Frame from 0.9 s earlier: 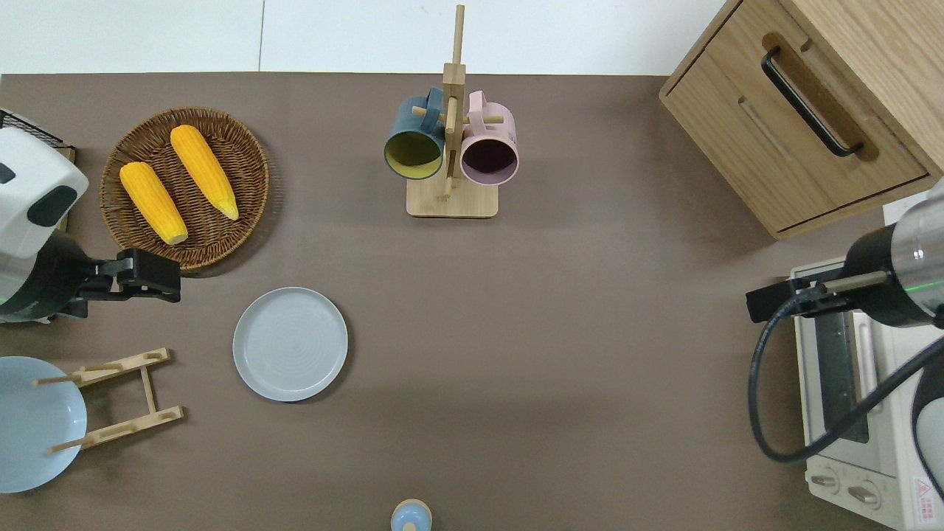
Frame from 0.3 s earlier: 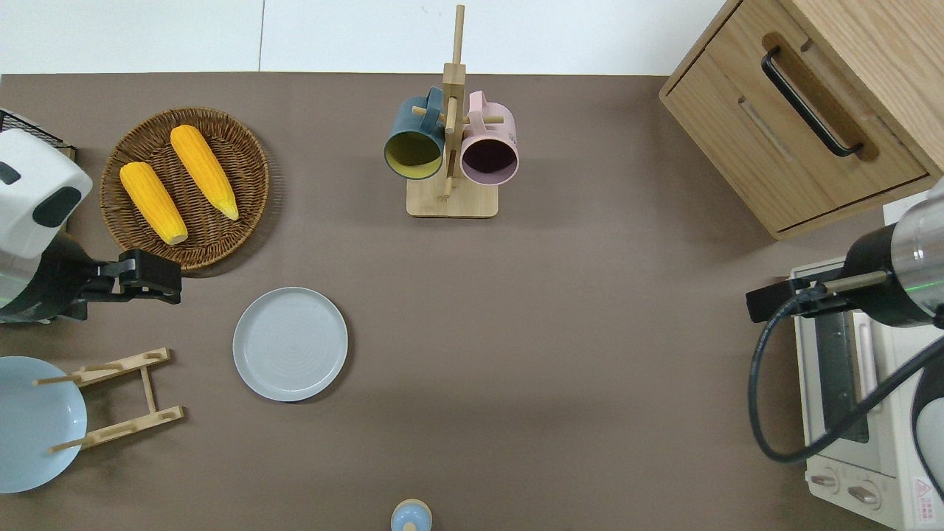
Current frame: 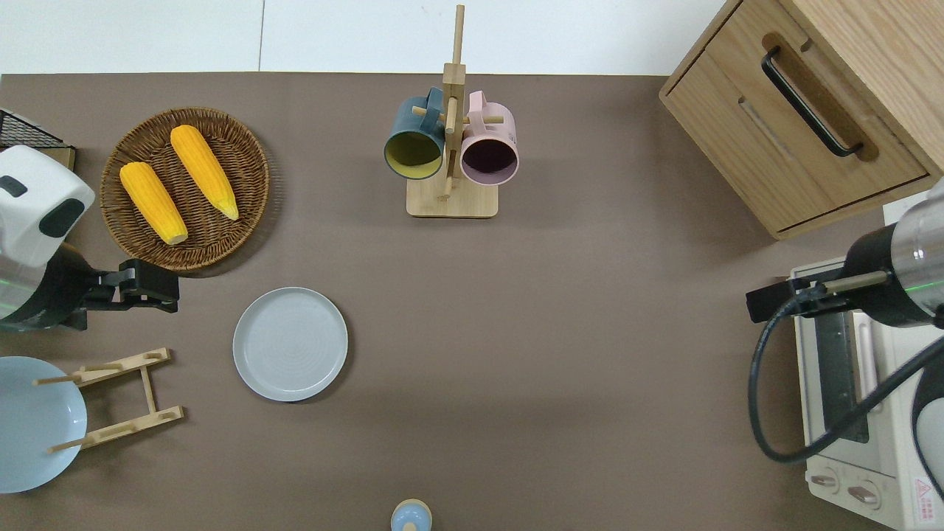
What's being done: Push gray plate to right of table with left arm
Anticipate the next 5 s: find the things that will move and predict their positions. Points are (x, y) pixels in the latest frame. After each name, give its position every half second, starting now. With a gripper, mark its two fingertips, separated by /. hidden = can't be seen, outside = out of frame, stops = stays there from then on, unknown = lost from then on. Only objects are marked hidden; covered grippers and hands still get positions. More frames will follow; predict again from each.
gray plate: (291, 344) (291, 344) (291, 344) (291, 344) (291, 344) (289, 349) (290, 348) (343, 337) (441, 335) (517, 341) (566, 347)
robot's left gripper: (173, 305)/(89, 322) (205, 315)/(134, 331) (244, 339)/(185, 352) (256, 359)/(203, 372) (250, 360)/(221, 367) (243, 355)/(236, 357) (242, 355)/(237, 357) (283, 352)/(278, 354) (396, 356)/(391, 359) (469, 366)/(465, 369) (522, 374)/(518, 377)

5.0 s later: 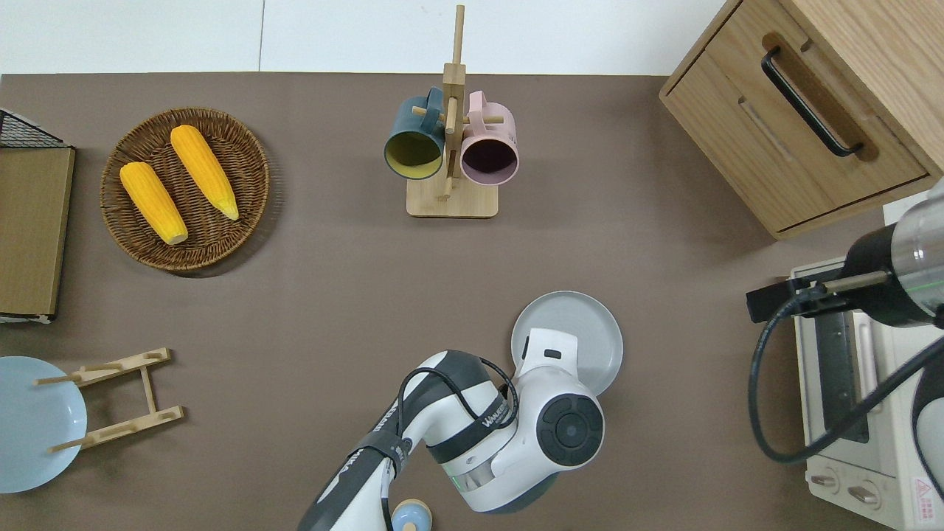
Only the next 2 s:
robot's left gripper: (522, 374)/(518, 377) (534, 365)/(503, 388) (522, 356)/(476, 381) (395, 321)/(331, 335) (294, 309)/(220, 313)

